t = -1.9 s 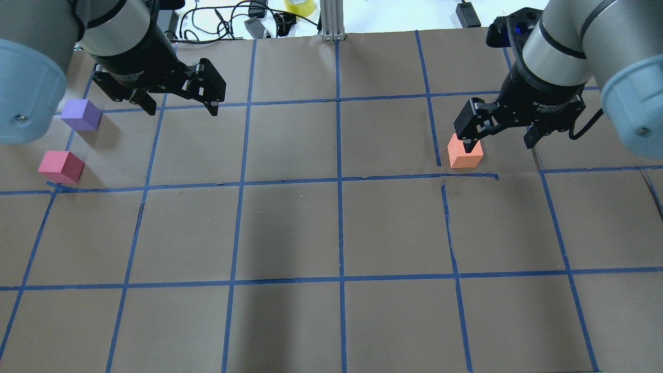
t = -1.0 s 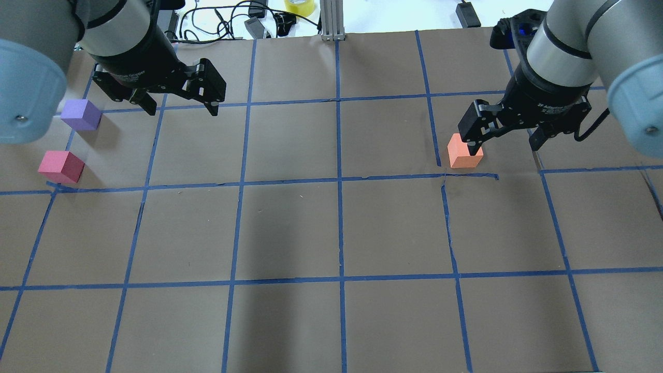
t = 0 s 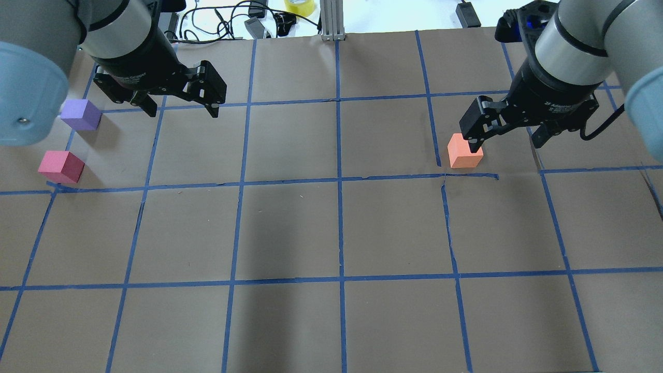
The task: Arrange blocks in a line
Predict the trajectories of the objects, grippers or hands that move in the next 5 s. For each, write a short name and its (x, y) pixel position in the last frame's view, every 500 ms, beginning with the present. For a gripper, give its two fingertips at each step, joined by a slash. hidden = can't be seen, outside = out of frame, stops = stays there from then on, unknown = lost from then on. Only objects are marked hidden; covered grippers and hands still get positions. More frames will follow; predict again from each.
orange block: (465, 150) (465, 150) (465, 150) (465, 150) (465, 150) (463, 146) (453, 137) (387, 129) (337, 131) (330, 136) (325, 140)
robot's right gripper: (474, 146)/(532, 143) (469, 147)/(524, 143) (458, 127)/(504, 125) (457, 132)/(496, 133) (451, 144)/(487, 145) (448, 147)/(481, 148) (441, 133)/(463, 134) (374, 117)/(396, 121) (322, 127)/(342, 129) (314, 137)/(334, 138) (313, 128)/(345, 130)

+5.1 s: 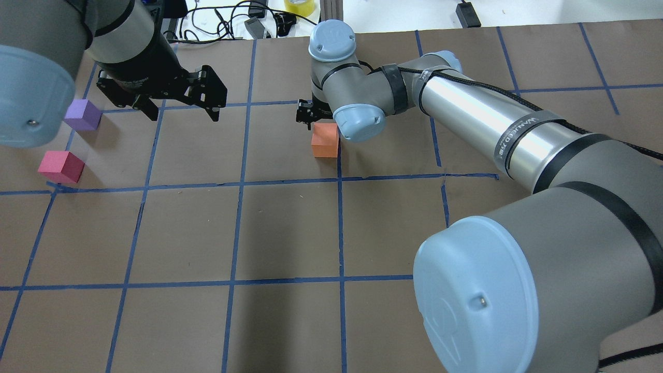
orange block: (325, 140) (325, 140) (325, 140) (325, 140) (325, 140) (325, 140) (325, 140) (325, 138) (283, 130) (209, 115) (138, 117)
robot's left gripper: (160, 114)/(215, 113) (183, 97)/(231, 96) (210, 102)/(251, 101) (248, 106)/(285, 104) (292, 111)/(328, 110) (305, 123)/(340, 123) (307, 132)/(341, 133) (313, 132)/(334, 132) (291, 114)/(310, 113) (209, 102)/(228, 100) (117, 117)/(136, 117)
robot's right gripper: (313, 126)/(347, 128) (327, 113)/(366, 116) (373, 93)/(419, 94) (422, 97)/(470, 90) (437, 101)/(486, 93) (436, 106)/(486, 98) (443, 123)/(495, 116) (450, 122)/(505, 115) (461, 118)/(519, 110) (470, 127)/(530, 118) (470, 131)/(530, 124)

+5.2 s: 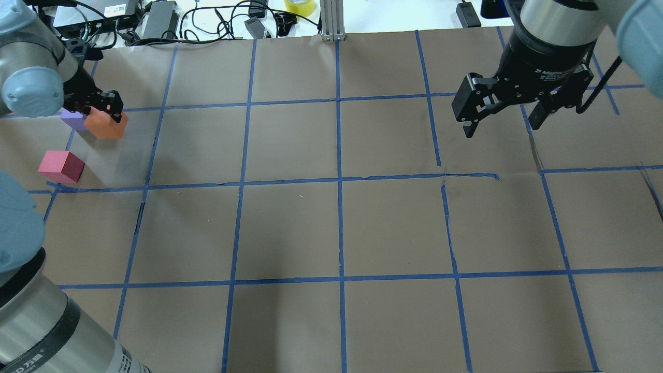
orange block: (106, 122) (59, 123) (62, 129) (69, 136) (72, 140) stops
robot's left gripper: (84, 118)/(103, 119) (49, 120)/(69, 121) (57, 125)/(75, 126) (66, 135)/(84, 135) (67, 137)/(84, 138) (67, 141)/(84, 141) (67, 141)/(84, 141) (54, 138)/(86, 140) (34, 118)/(69, 121) (1, 99)/(45, 101) (26, 112)/(78, 109)

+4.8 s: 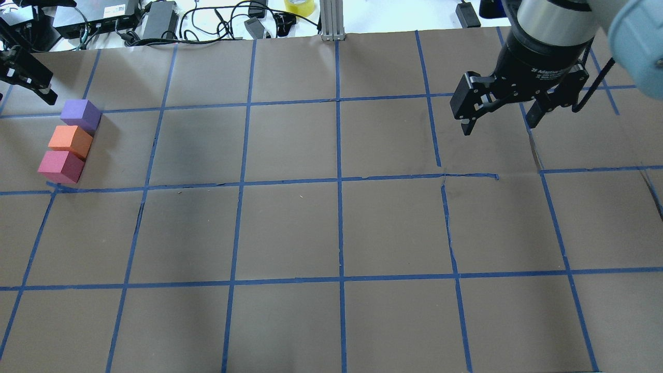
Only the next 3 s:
robot's left gripper: (6, 103)/(56, 102) (98, 116)/(151, 111) (166, 103)/(218, 101) (152, 92)/(206, 89) (142, 96)/(198, 93) stops
robot's right gripper: (467, 130)/(527, 124) (467, 128)/(527, 122) (468, 126)/(529, 120) (471, 121)/(533, 114) stops

